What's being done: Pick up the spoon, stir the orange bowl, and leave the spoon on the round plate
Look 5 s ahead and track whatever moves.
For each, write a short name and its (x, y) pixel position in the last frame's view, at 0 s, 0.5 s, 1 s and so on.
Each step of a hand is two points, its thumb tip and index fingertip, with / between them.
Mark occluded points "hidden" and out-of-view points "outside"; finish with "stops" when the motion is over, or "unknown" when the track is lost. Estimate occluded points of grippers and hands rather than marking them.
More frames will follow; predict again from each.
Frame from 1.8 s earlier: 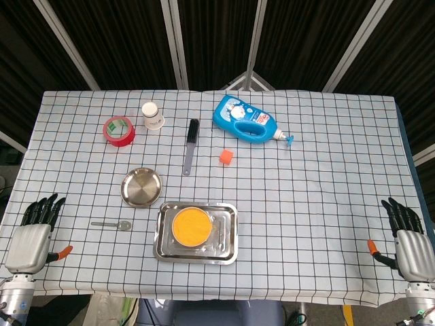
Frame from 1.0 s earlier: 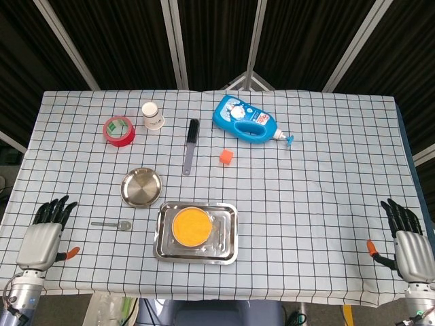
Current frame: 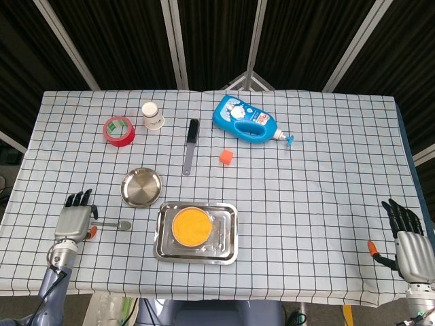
metal spoon: (112, 225) (112, 225) (112, 225) (112, 225) (120, 217) (144, 211) (170, 213) (180, 218) (184, 219) stops
left robot hand: (95, 228)/(96, 219) (101, 226)/(103, 219) (104, 227)/(105, 221) (105, 227)/(106, 222) (113, 218)/(114, 214) (136, 211)/(138, 206) (161, 213)/(163, 208) (171, 218)/(173, 212) (175, 221)/(178, 209) (163, 218)/(170, 193) (147, 212)/(154, 190)

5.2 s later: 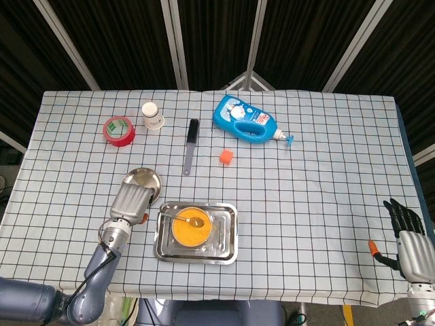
metal spoon: (184, 219) (184, 219) (184, 219) (184, 219) (184, 219) (184, 219) (184, 219) (184, 222) (185, 219) (183, 209) (184, 205)
left robot hand: (147, 215)/(152, 200) (161, 219)/(165, 209) (169, 220)/(172, 212) (173, 220)/(175, 214) (175, 219)/(177, 214) (175, 219)/(177, 215) (175, 219)/(177, 215) (176, 220)/(178, 216) (177, 217)/(180, 213) (175, 205)/(180, 201) (176, 200)/(183, 195)

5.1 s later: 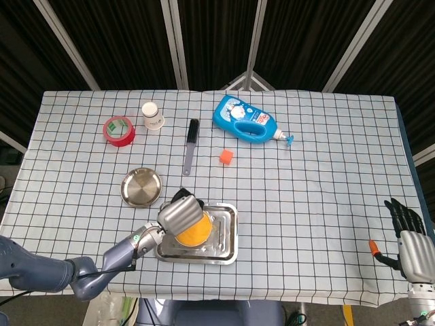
metal spoon: (185, 205) (186, 203) (188, 204) (193, 212) (195, 219) (188, 206) (191, 213) (194, 221) (188, 217) (192, 221) (192, 225)
left robot hand: (177, 199)/(184, 194) (176, 197)/(185, 192) (181, 197)/(189, 193) (187, 206)/(195, 201) (189, 211)/(196, 207) (177, 199)/(186, 194) (184, 206)/(192, 201) (189, 213)/(196, 209) (179, 211)/(188, 205) (186, 213)/(194, 210) (186, 219)/(194, 215)

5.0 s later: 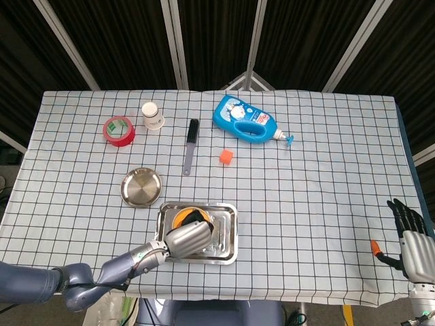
metal spoon: (192, 225) (192, 224) (188, 215) (192, 218) (194, 220) (188, 213) (190, 211) (190, 219) (188, 215) (170, 199) (138, 188)
left robot hand: (186, 219)/(194, 215) (187, 218)/(194, 213) (179, 208)/(188, 204) (186, 212)/(194, 207) (189, 213)/(196, 209) (180, 206)/(188, 201) (185, 202)/(191, 201) (191, 211)/(196, 216) (188, 207)/(194, 211) (162, 192)/(169, 188) (126, 186)/(130, 181)

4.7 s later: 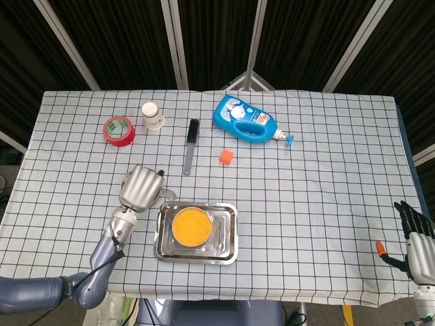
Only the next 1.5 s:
metal spoon: (159, 189) (124, 187) (131, 185) (135, 176)
left robot hand: (149, 185)/(154, 181) (111, 187)/(113, 182) (120, 185)/(122, 180) (120, 187)/(123, 178)

